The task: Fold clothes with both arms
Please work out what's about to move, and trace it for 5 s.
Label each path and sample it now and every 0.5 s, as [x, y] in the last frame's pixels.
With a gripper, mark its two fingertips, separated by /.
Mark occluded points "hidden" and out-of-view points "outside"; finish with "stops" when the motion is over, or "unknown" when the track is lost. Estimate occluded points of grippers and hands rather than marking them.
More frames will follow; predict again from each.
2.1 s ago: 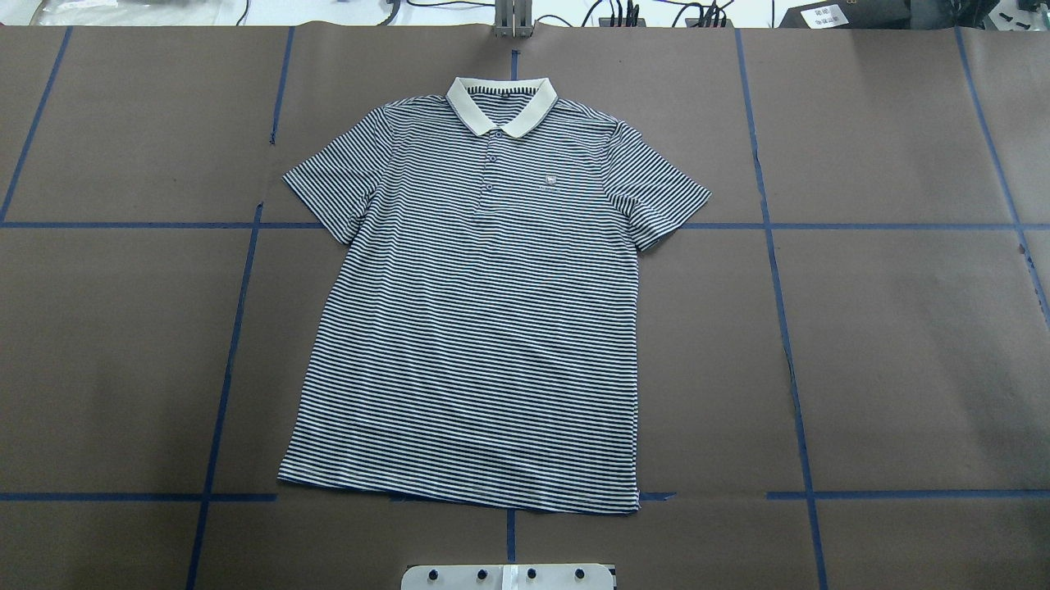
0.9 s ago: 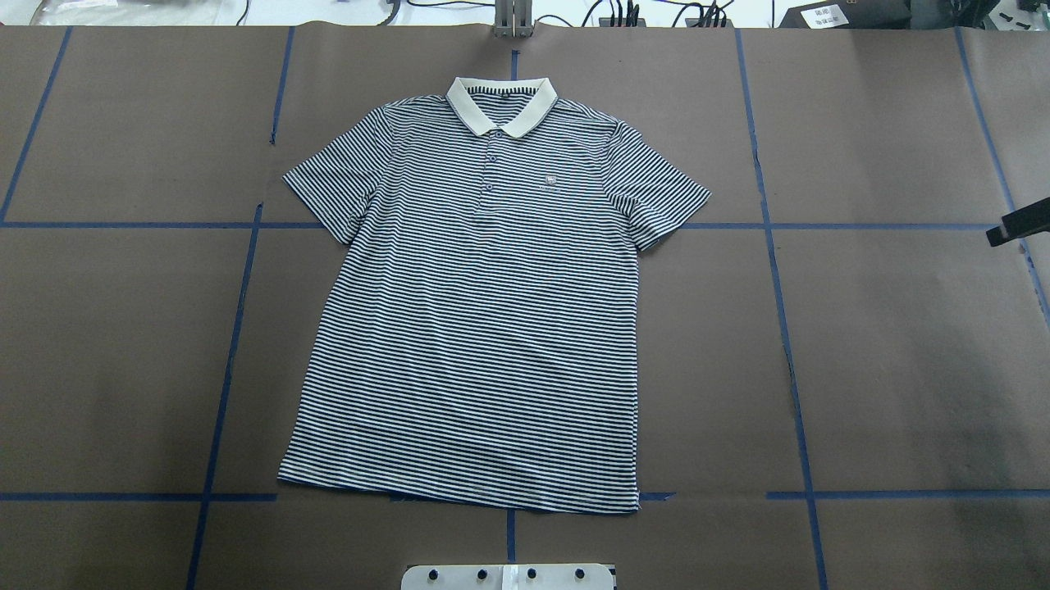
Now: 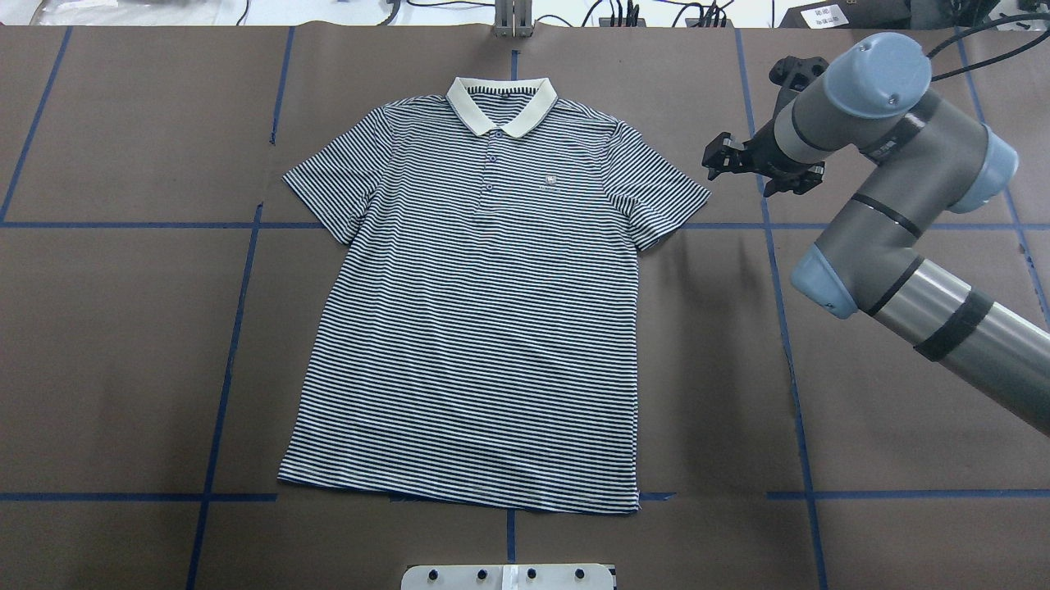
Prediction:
robot's left gripper: outside outside outside outside outside outside outside outside outside/[10, 181] [168, 156]/[222, 154] [246, 151]/[294, 151]
robot's right gripper: [713, 177]/[766, 192] [696, 179]/[740, 194] [687, 181]/[726, 195] [686, 190]/[720, 202] [699, 196]/[702, 197] [648, 170]/[648, 170] [585, 142]/[586, 142] [574, 140]/[575, 141] [550, 118]/[594, 141] [599, 142]/[650, 171] [643, 168]/[694, 197]

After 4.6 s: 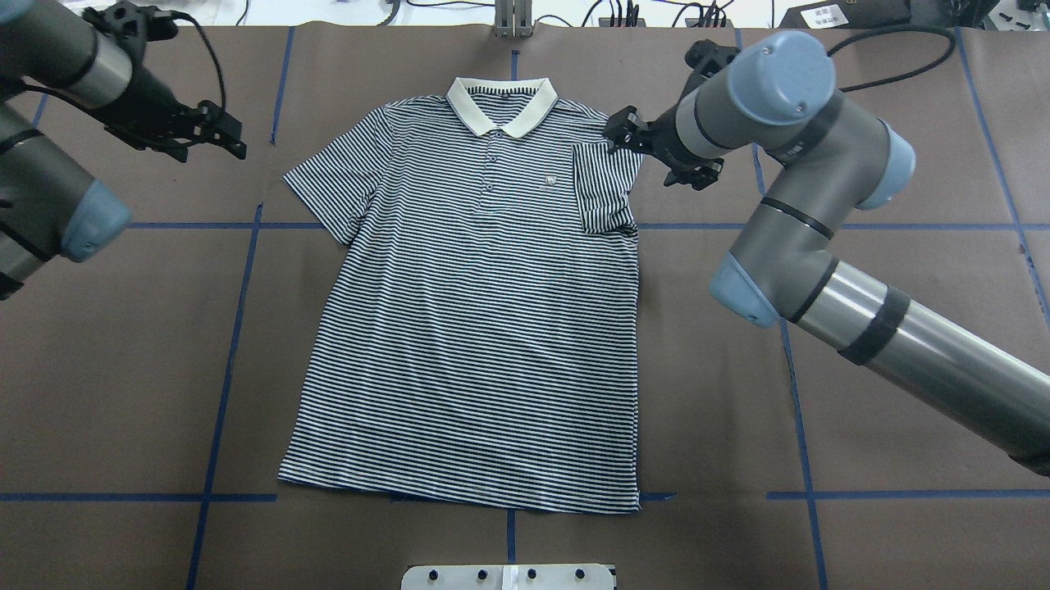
robot's left gripper: [186, 156]/[240, 154] [252, 152]/[298, 152] [278, 170]/[312, 172] [282, 178]/[309, 179] [285, 180]/[304, 181] [300, 169]/[301, 169] [340, 150]/[341, 150] [403, 171]/[404, 171] [415, 171]/[417, 171] [400, 171]/[428, 169] [360, 198]/[403, 194]
robot's right gripper: [610, 149]/[662, 178] [644, 168]/[695, 198] [645, 169]/[697, 199] [647, 170]/[698, 200] [647, 171]/[698, 201] [645, 173]/[697, 202] [644, 174]/[695, 203] [645, 175]/[697, 204] [644, 178]/[695, 206] [636, 181]/[688, 211] [588, 302]/[646, 336]

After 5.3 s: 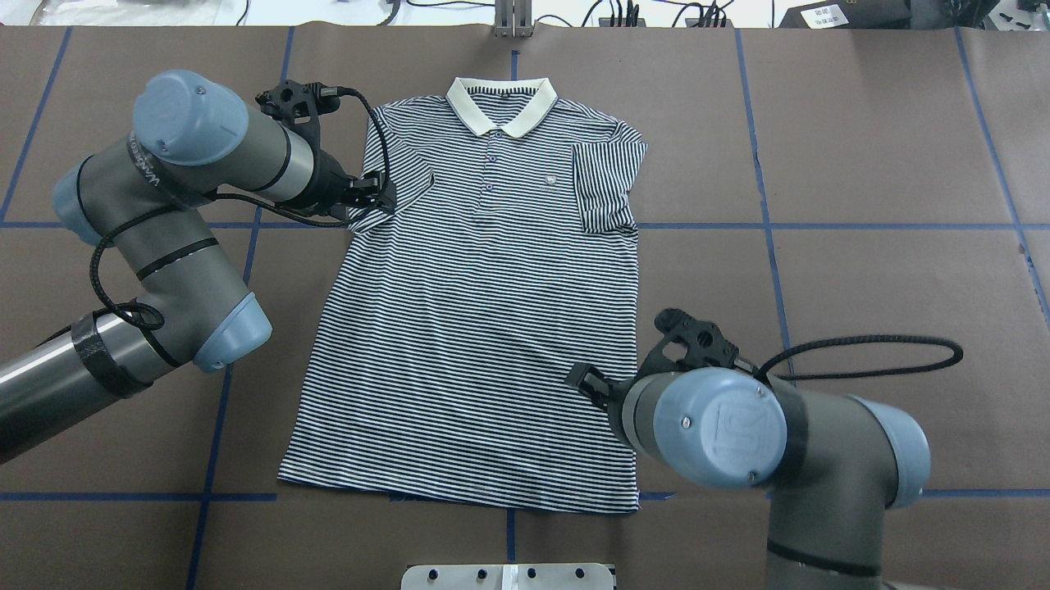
robot's left gripper: [347, 213]/[392, 208] [343, 222]/[387, 217] [342, 223]/[388, 217] [337, 225]/[383, 220] [333, 227]/[379, 222] [324, 232]/[371, 227] [323, 232]/[369, 227] [321, 233]/[368, 228] [306, 307]/[359, 299] [278, 428]/[334, 417] [270, 461]/[324, 451]
robot's right gripper: [585, 387]/[644, 424] [605, 471]/[649, 510] [611, 492]/[651, 531] [615, 489]/[646, 519] [617, 479]/[646, 507] [617, 481]/[643, 507] [622, 487]/[639, 504] [628, 495]/[629, 496] stops

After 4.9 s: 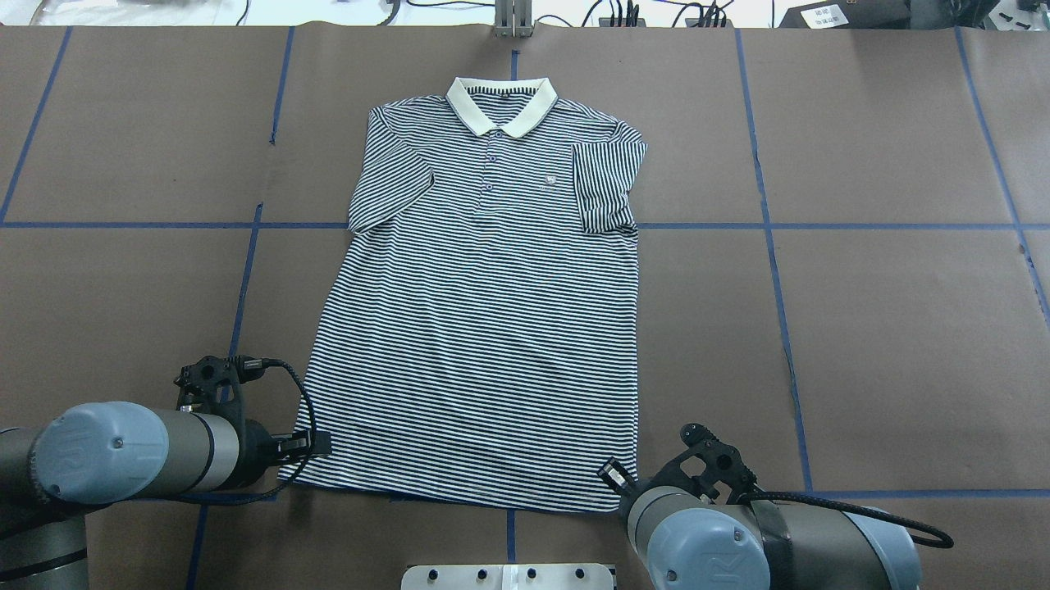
striped polo shirt: [482, 311] [482, 311] [482, 311] [482, 311] [484, 312] [491, 315] [496, 332] [498, 319] [496, 272] [498, 240] [496, 233]
robot's left gripper: [271, 457]/[326, 447] [269, 464]/[317, 455] [267, 467]/[307, 461] [273, 470]/[303, 465] [289, 469]/[291, 468] [312, 505]/[313, 505] [328, 544]/[329, 544] [324, 526]/[325, 526] [339, 363]/[340, 363] [335, 231]/[336, 231] [334, 179]/[335, 179]
robot's right gripper: [630, 492]/[631, 493] [629, 492]/[630, 493] [628, 492]/[629, 493] [628, 491]/[629, 493] [627, 491]/[628, 492] [645, 492]/[646, 493] [691, 495]/[692, 496] [679, 463]/[680, 464] [655, 314]/[656, 315] [660, 203]/[661, 204] [638, 148]/[639, 149]

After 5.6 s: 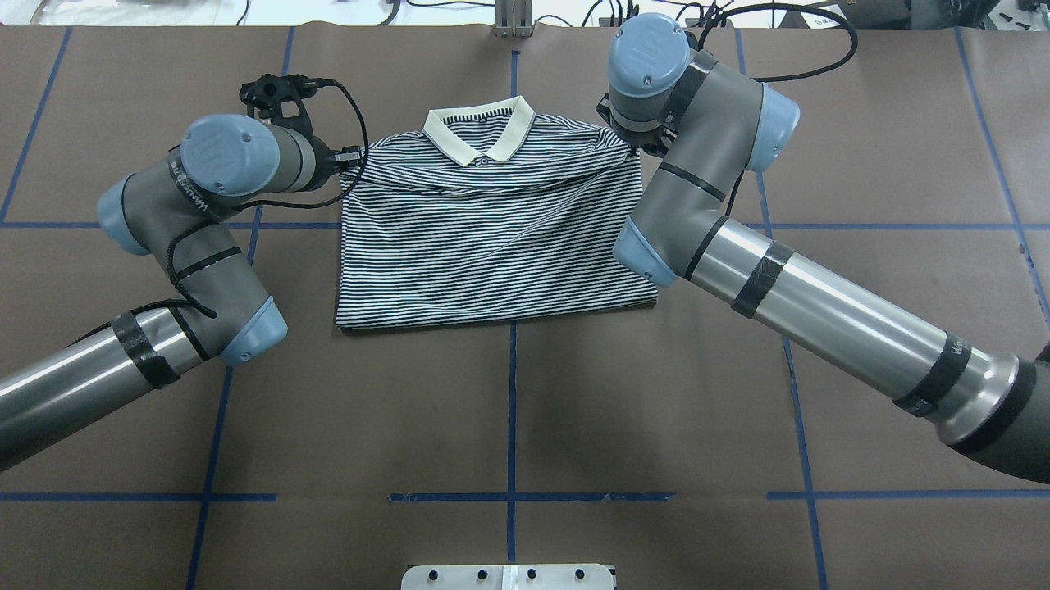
robot's left gripper: [338, 166]/[339, 166] [339, 159]/[340, 159] [339, 154]/[340, 154] [342, 155]/[343, 155] [350, 147]/[351, 147] [338, 144]/[339, 144] [332, 149]/[333, 149] [332, 154]/[333, 154] [336, 155]/[337, 155] stops

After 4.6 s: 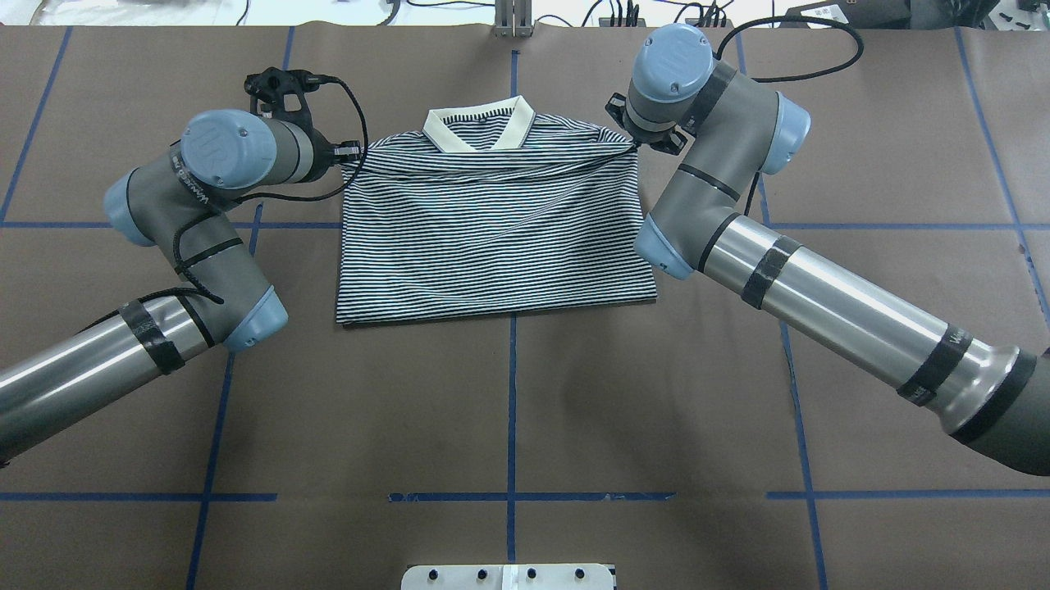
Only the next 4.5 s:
robot's left gripper: [339, 157]/[340, 157] [341, 158]/[342, 158] [343, 158]/[345, 157] [334, 158]/[353, 156] [327, 136]/[353, 135] [317, 134]/[345, 132] stops
robot's right gripper: [638, 139]/[639, 140] [637, 139]/[637, 140] [636, 139]/[638, 140] [623, 131]/[648, 148] [629, 95]/[658, 116] [642, 152]/[674, 180] [643, 243]/[676, 273] [633, 268]/[665, 297] [634, 274]/[663, 300] [646, 286]/[647, 287]

